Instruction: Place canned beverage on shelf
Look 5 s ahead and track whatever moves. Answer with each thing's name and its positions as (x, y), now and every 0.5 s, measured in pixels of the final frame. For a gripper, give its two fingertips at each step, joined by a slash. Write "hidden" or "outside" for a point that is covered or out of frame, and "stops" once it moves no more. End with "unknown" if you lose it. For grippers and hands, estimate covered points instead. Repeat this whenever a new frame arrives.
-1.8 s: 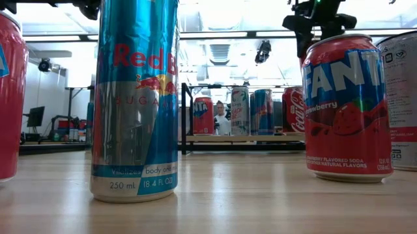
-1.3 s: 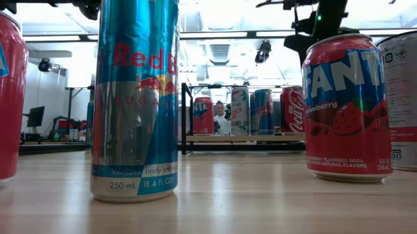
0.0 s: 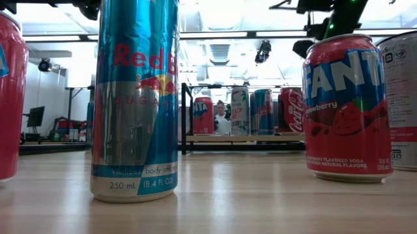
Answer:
robot's right gripper: (310, 79)/(327, 76) (308, 85)/(320, 82) (307, 97)/(319, 92) (305, 102)/(320, 95) (304, 100)/(321, 93) (299, 90)/(317, 83) (293, 60)/(307, 65) (322, 74)/(325, 74) (322, 83)/(322, 83) (322, 89)/(322, 89) (314, 90)/(314, 90)

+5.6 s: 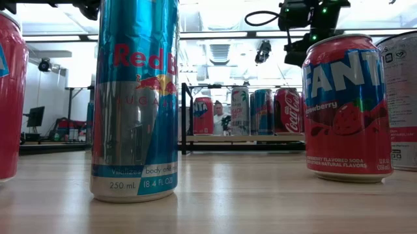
robot's right gripper: (309, 91)/(309, 91) (307, 90)/(308, 90) (323, 89)/(323, 89) (318, 93)/(319, 93) (315, 93)/(315, 93) (316, 93)/(316, 93) (308, 81)/(308, 81) (310, 88)/(310, 88) (313, 93)/(313, 93) (312, 92)/(312, 92) (300, 79)/(300, 79)

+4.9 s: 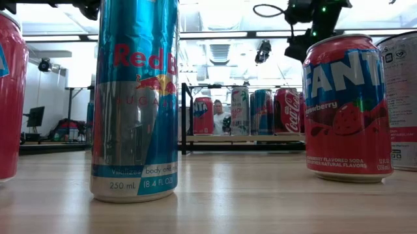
robot's left gripper: outside outside outside outside outside outside (152, 9)/(152, 9) (168, 5)/(168, 5) (171, 2)/(171, 2) stops
robot's right gripper: (305, 82)/(305, 82) (297, 91)/(297, 91) (294, 96)/(294, 96) (288, 86)/(289, 86) (307, 78)/(307, 78) (279, 39)/(279, 39) (283, 37)/(283, 37) (286, 59)/(286, 59) (279, 85)/(279, 85) (279, 91)/(279, 91) (279, 89)/(279, 89)

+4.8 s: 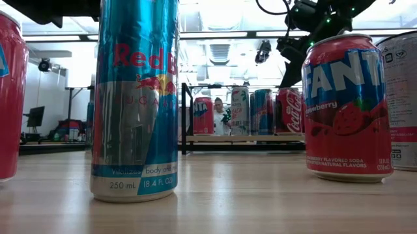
robot's left gripper: (171, 1)/(171, 1) outside outside outside (148, 40)/(148, 40) (148, 74)/(148, 74) (147, 95)/(144, 96) (149, 97)/(146, 99) (150, 113)/(147, 114) (138, 103)/(135, 103) (148, 53)/(142, 48)
robot's right gripper: (281, 92)/(281, 92) (272, 66)/(272, 66) (274, 17)/(273, 18) outside outside outside outside stops

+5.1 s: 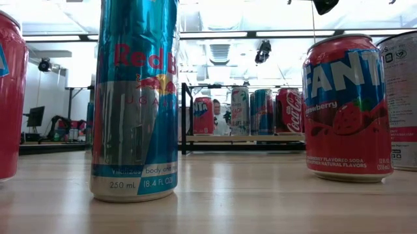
white Celsius Peach Vibe can: hidden (192, 43) (222, 69) (227, 95) (228, 102) (229, 105) stops
robot's left gripper: (154, 43)/(146, 37) (197, 29)/(189, 22) (229, 58)/(221, 57) (231, 82)/(225, 84) (229, 91)/(224, 93) (232, 91)/(226, 94) (226, 80)/(220, 83) (199, 59)/(196, 56) (210, 44)/(210, 44) (216, 58)/(216, 58) (219, 73)/(219, 73)
robot's right gripper: outside outside outside outside outside outside outside (278, 24)/(278, 24) (250, 47)/(250, 48) (231, 69)/(231, 69) (227, 82)/(227, 82)

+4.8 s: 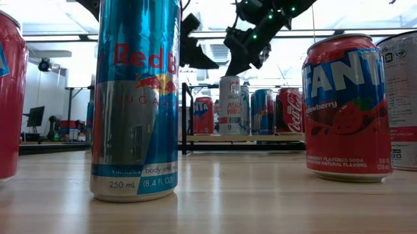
white Celsius Peach Vibe can: (230, 105) (230, 105) (233, 105) (233, 105) (233, 105) (233, 105) (238, 107) stops
robot's left gripper: (219, 68)/(219, 68) (222, 81)/(222, 81) (222, 81)/(222, 81) (216, 72)/(216, 72) (201, 29)/(201, 29) (192, 15)/(192, 15) (189, 22)/(189, 22) (185, 34)/(185, 34) (170, 30)/(170, 30) (167, 24)/(167, 24) (167, 26)/(167, 26)
robot's right gripper: (226, 79)/(226, 79) (232, 85)/(232, 85) (240, 87)/(240, 87) (241, 69)/(241, 69) (225, 71)/(225, 71) (227, 78)/(227, 78) (232, 82)/(232, 82) (233, 70)/(233, 70) (231, 68)/(231, 68) (235, 73)/(235, 73) (239, 80)/(239, 80)

